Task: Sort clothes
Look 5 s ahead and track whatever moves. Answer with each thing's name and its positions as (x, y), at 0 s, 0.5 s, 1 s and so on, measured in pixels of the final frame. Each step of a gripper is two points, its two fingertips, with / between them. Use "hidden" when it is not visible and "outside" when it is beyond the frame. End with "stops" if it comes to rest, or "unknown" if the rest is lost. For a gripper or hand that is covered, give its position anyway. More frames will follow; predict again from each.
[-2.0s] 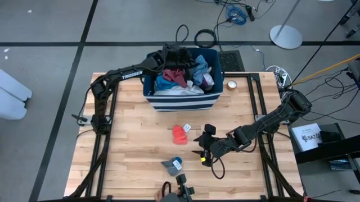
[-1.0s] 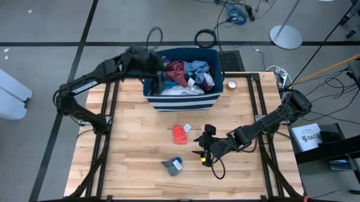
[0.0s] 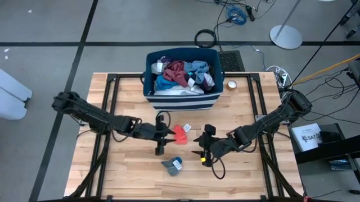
red sock bundle: (180, 134) (180, 134) (180, 134) (180, 134) (180, 135) (178, 131) (171, 113) (163, 89) (158, 69) (160, 70) (167, 73)
robot's left gripper: (176, 133)/(176, 140) (176, 136)/(177, 143) (179, 134)/(180, 139) (178, 136)/(179, 141) (179, 140)/(179, 140) (179, 136)/(179, 136) (171, 119)/(171, 119) (163, 94)/(164, 94) (157, 68)/(157, 68) (161, 71)/(161, 71) (168, 72)/(168, 73)

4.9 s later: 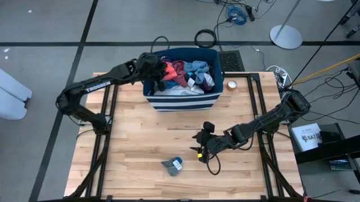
red sock bundle: (168, 71) (163, 81) (160, 86) hidden (160, 90) stops
grey and blue sock bundle: (173, 166) (173, 166) (173, 166) (173, 166) (173, 166) (173, 166) (173, 165) (173, 162) (174, 157) (172, 132) (167, 86)
robot's left gripper: (167, 72)/(167, 72) (169, 71)/(172, 74) (175, 67)/(178, 72) (176, 109)/(176, 115) (170, 145)/(169, 151) (172, 161)/(170, 167) (171, 162)/(169, 167) (168, 159)/(167, 161) (168, 155)/(168, 156) (167, 131)/(167, 132) (160, 84)/(160, 85)

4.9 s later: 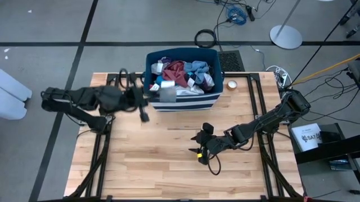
grey and blue sock bundle: (167, 92) (169, 62) (177, 62) (176, 65) (172, 70) stops
robot's left gripper: (161, 92)/(161, 93) (162, 63)/(162, 64) (171, 62)/(172, 63) (169, 64)/(171, 66) (167, 64)/(171, 67) (165, 72)/(168, 76) (155, 92)/(157, 97) (148, 101)/(150, 106) (143, 101)/(144, 106) (140, 104)/(141, 109) (139, 107)/(140, 111)
robot's right gripper: (189, 148)/(191, 139) (189, 148)/(191, 139) (189, 149)/(191, 139) (189, 149)/(191, 139) (190, 150)/(191, 141) (189, 150)/(191, 141) (189, 150)/(190, 140) (195, 146)/(195, 136) (207, 134)/(207, 124) (217, 130)/(217, 121) (225, 130)/(223, 122)

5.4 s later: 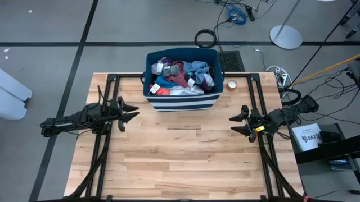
robot's right gripper: (230, 128)/(228, 120) (229, 130)/(228, 122) (231, 136)/(227, 128) (232, 145)/(228, 137) (234, 148)/(229, 140) stops

